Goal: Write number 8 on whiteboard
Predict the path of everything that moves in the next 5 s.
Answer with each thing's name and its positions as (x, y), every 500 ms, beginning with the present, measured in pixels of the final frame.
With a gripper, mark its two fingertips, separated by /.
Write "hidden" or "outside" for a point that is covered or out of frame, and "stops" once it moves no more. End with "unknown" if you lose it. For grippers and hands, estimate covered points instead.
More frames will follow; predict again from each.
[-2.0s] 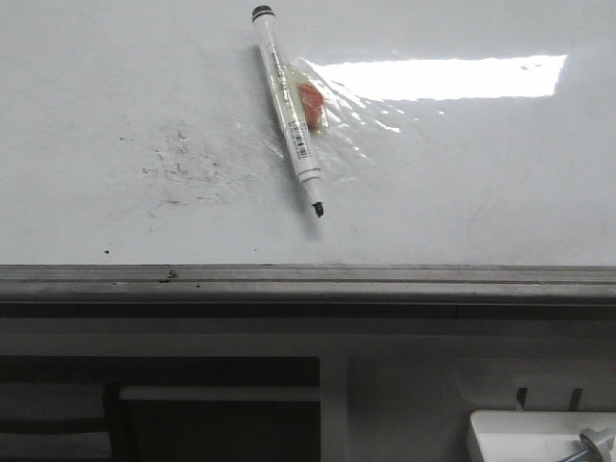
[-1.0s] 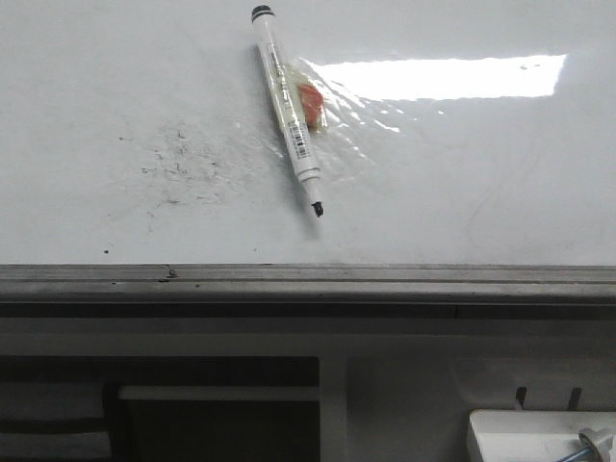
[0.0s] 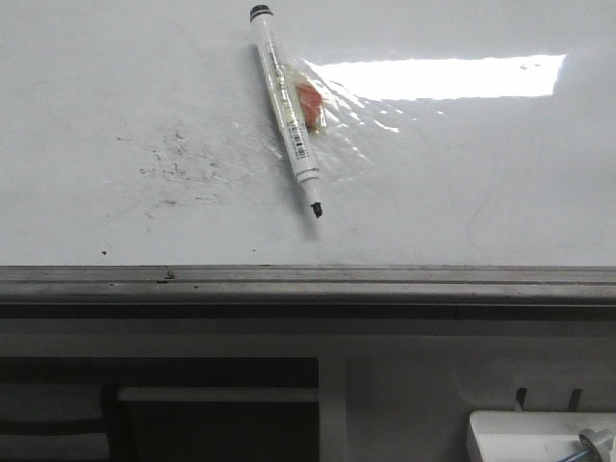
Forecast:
white marker with taped red magnet: (291, 111) (291, 111) (291, 111) (299, 107) (321, 86) (322, 52) (328, 25) (326, 39) (337, 19) hidden hidden
left gripper: outside outside (296, 117)/(222, 159) (334, 170)/(282, 193) (291, 202)/(277, 180) (240, 215)/(245, 152) (254, 179)/(256, 123) (250, 185)/(252, 134) outside outside outside

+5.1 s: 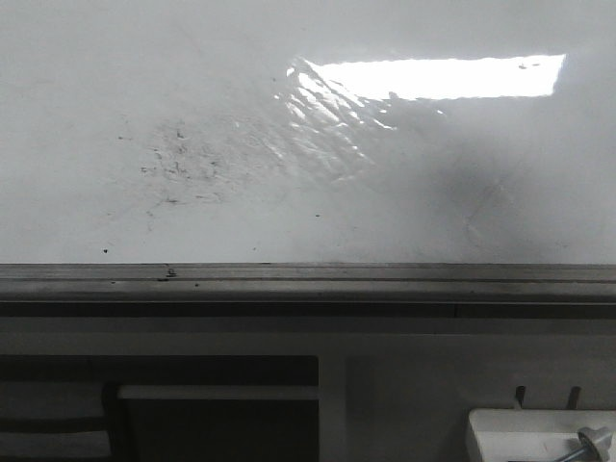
white marker with taped red magnet: hidden (483, 3) (471, 28) (494, 58) (512, 62) (499, 65) (481, 44) (454, 5) (442, 4) hidden (470, 77)
right gripper: outside outside (446, 29)/(464, 23) (473, 52)/(492, 45) (491, 55)/(510, 48) (478, 58)/(498, 50) (460, 37)/(481, 31) (441, 3)/(462, 0) outside outside (441, 72)/(452, 34)

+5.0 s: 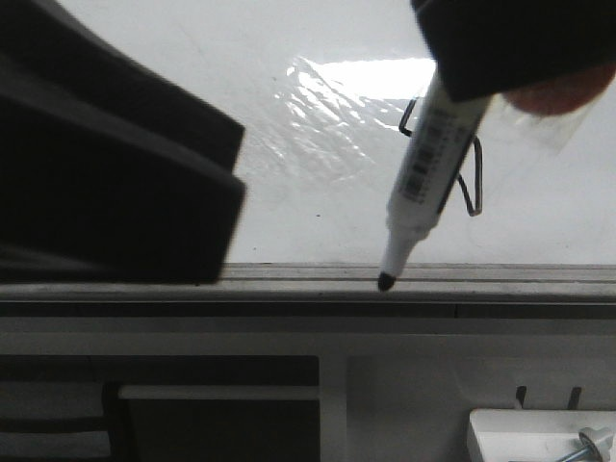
white marker with taped red magnet: (470, 77) (410, 92) (351, 107) (316, 125) (246, 164) (252, 129) (287, 110) (287, 121) (292, 129) stops
left gripper: (229, 236)/(237, 152) (319, 253)/(318, 186) (399, 272)/(390, 221) (364, 310)/(354, 260) (270, 275)/(255, 253) (283, 204)/(260, 204) (317, 179)/(293, 182) (317, 164)/(279, 171) (316, 129)/(231, 141) outside outside
right gripper: (441, 72)/(452, 34) (371, 92)/(387, 54) (306, 111)/(327, 72) outside outside outside outside outside outside outside outside

